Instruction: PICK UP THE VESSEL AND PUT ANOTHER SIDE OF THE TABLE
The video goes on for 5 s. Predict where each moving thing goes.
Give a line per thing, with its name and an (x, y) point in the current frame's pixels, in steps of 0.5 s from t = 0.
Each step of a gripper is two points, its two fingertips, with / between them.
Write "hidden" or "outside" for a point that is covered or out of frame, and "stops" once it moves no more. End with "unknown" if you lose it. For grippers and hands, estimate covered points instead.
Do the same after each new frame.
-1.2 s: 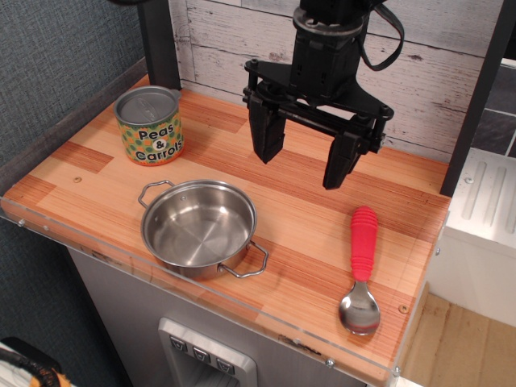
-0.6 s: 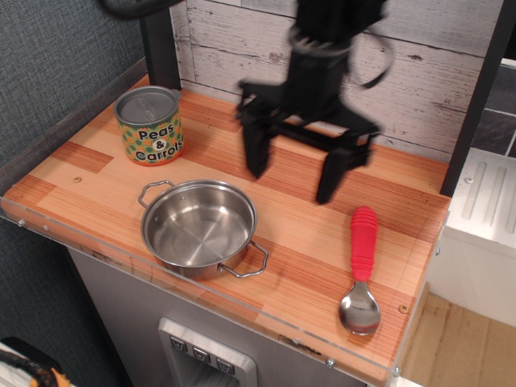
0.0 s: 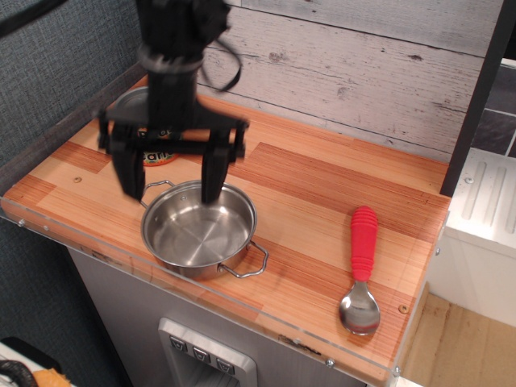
small steel pot: (200, 230) (200, 230) (200, 230) (202, 229) (207, 219) (216, 192) (248, 162) (277, 151) (291, 154) stops
black robot gripper: (136, 200)/(209, 204) (112, 222)/(180, 221) (112, 237)/(175, 235) (128, 247)/(167, 244) (150, 238)/(165, 235) (159, 211)/(171, 208) (195, 181)/(207, 177) (228, 172)/(240, 166) (241, 175)/(257, 168) (232, 172)/(261, 166) (218, 160)/(269, 152)

